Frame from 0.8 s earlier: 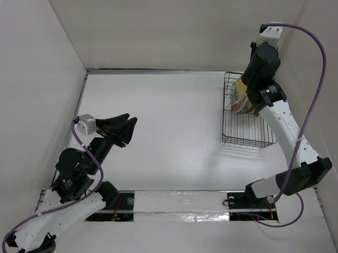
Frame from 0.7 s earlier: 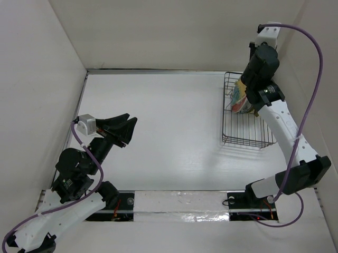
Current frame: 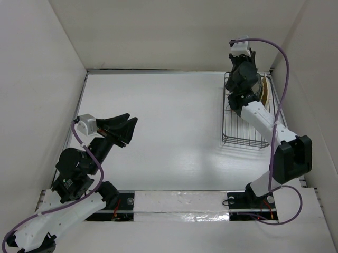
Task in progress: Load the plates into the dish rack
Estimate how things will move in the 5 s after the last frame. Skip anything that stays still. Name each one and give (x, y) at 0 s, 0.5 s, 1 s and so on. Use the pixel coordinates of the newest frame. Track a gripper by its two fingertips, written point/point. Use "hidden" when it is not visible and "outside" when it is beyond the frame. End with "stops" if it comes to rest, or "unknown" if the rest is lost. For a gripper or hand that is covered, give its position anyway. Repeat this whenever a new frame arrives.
yellow woven bamboo plate: hidden hidden hidden (234, 107) (234, 107) (234, 107) (236, 106) (238, 103) (240, 83) (239, 78) (239, 84)
robot's right gripper: (253, 50)/(255, 50) (248, 50)/(249, 50) (242, 69)/(244, 69) (247, 71)/(257, 73) (246, 84)/(262, 87) (247, 103)/(255, 105) (248, 101)/(250, 101) (250, 97)/(252, 97) (254, 77)/(256, 77) (250, 75)/(251, 75) (246, 83)/(247, 83)

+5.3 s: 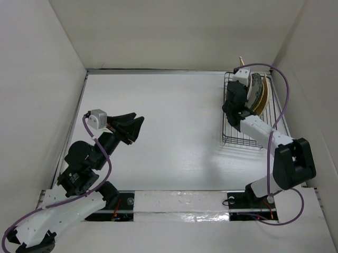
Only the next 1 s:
robot's right gripper: (245, 86)/(247, 87) (244, 89)/(246, 90) (238, 80)/(257, 88)

